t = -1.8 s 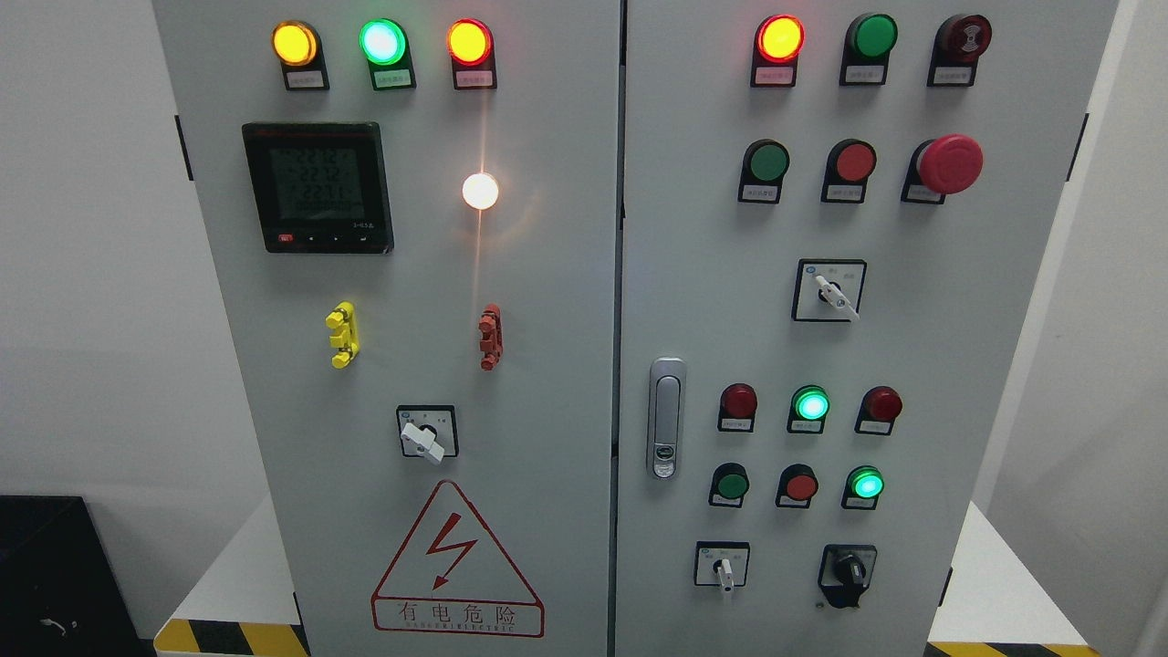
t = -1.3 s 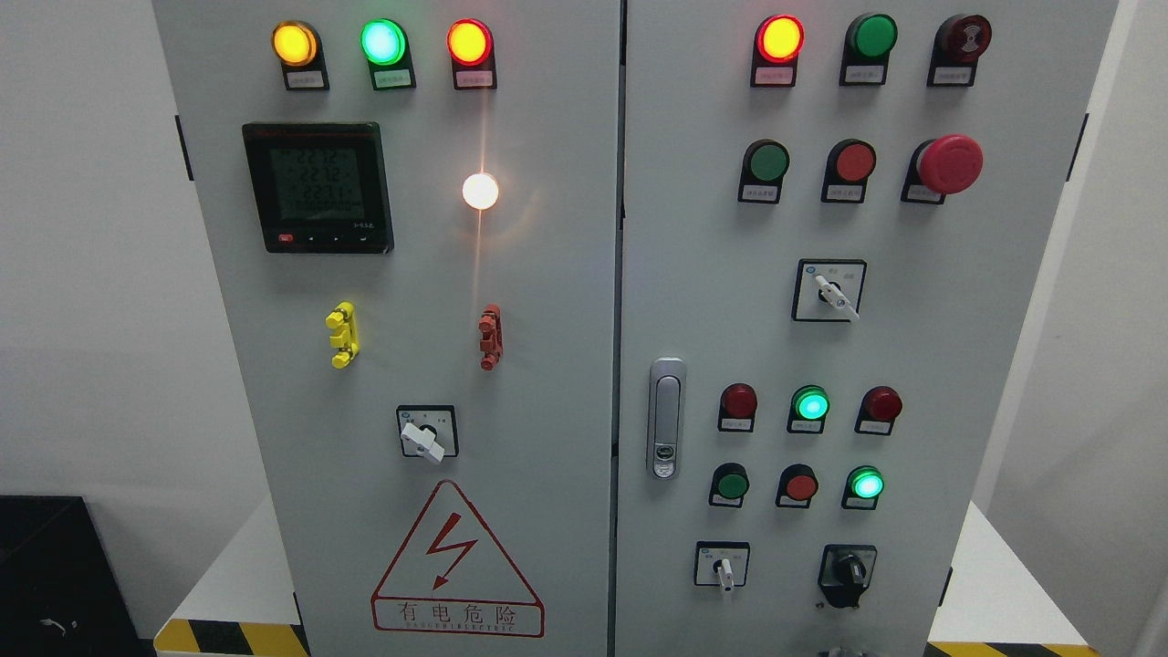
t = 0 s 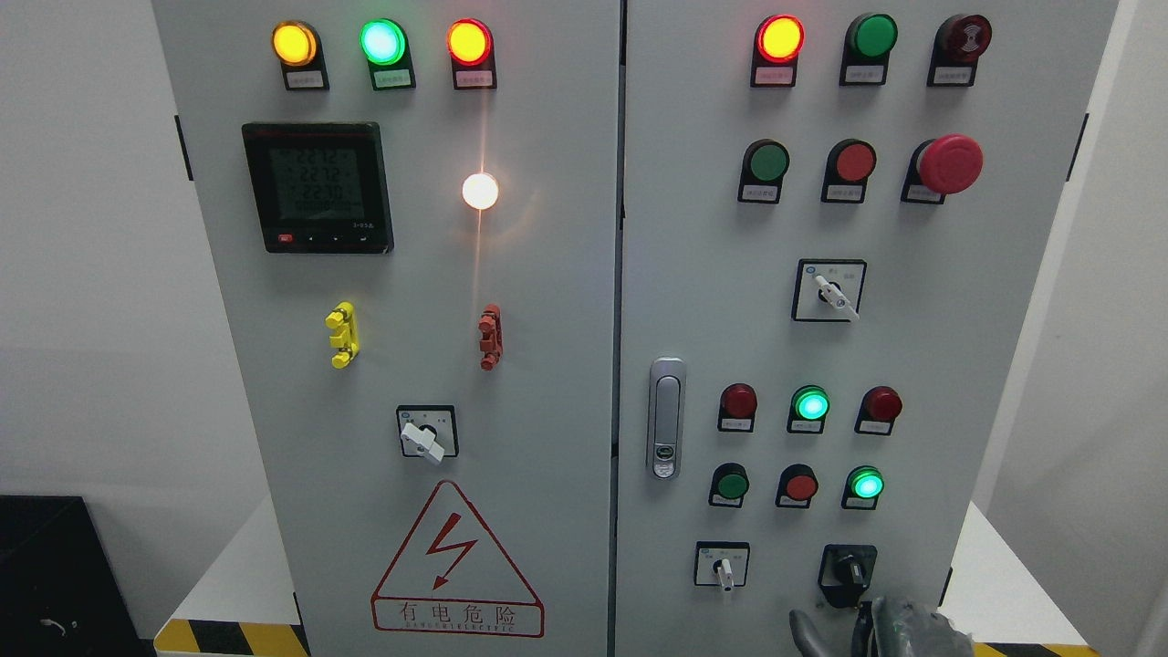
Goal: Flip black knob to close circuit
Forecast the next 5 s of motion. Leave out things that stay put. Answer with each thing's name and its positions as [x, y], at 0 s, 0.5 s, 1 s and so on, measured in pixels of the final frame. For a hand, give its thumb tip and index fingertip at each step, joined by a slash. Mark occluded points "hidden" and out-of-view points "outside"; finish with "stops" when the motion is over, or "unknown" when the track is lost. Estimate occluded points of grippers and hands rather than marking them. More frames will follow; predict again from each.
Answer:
five-fingered robot hand: [796, 613]/[861, 622] [801, 606]/[867, 617] [809, 599]/[878, 613] [823, 593]/[891, 611] [827, 594]/[899, 610] [830, 594]/[902, 611] [830, 590]/[904, 611] [830, 586]/[905, 610] [838, 589]/[912, 610] [851, 597]/[922, 612] [862, 603]/[932, 613]

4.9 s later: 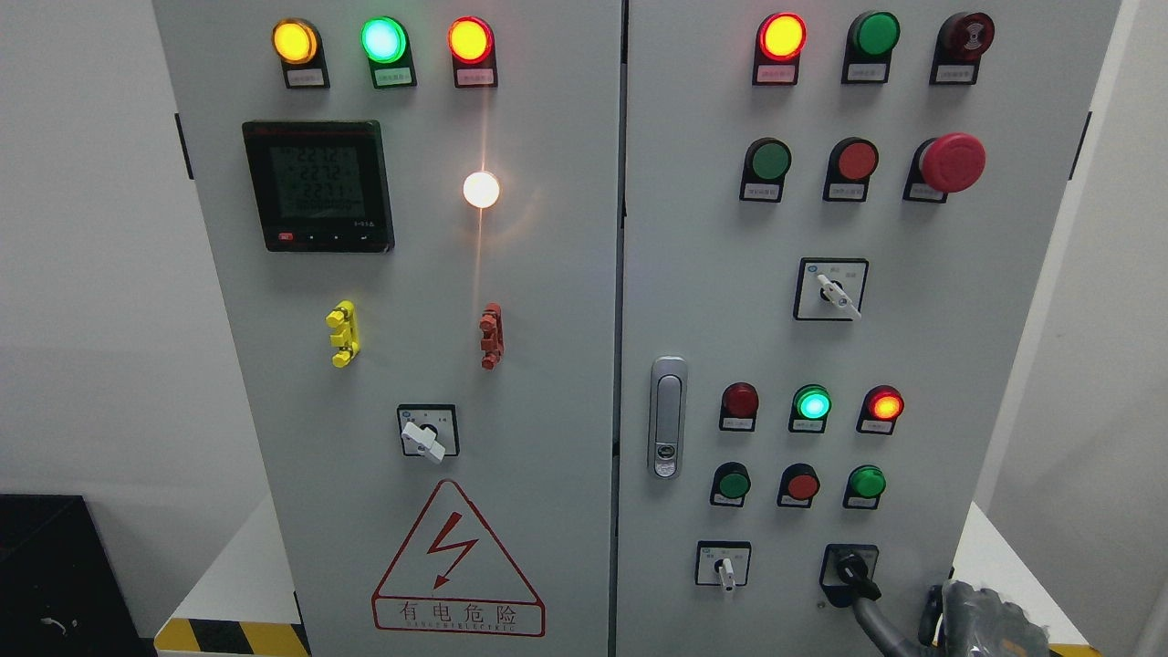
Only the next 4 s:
five-fingered robot hand: [861, 604]/[931, 613] [863, 602]/[934, 611] [857, 598]/[927, 609] [846, 597]/[915, 611] [836, 602]/[904, 620] [831, 622]/[899, 636] [842, 632]/[909, 647] [863, 629]/[927, 650] [883, 627]/[945, 654]

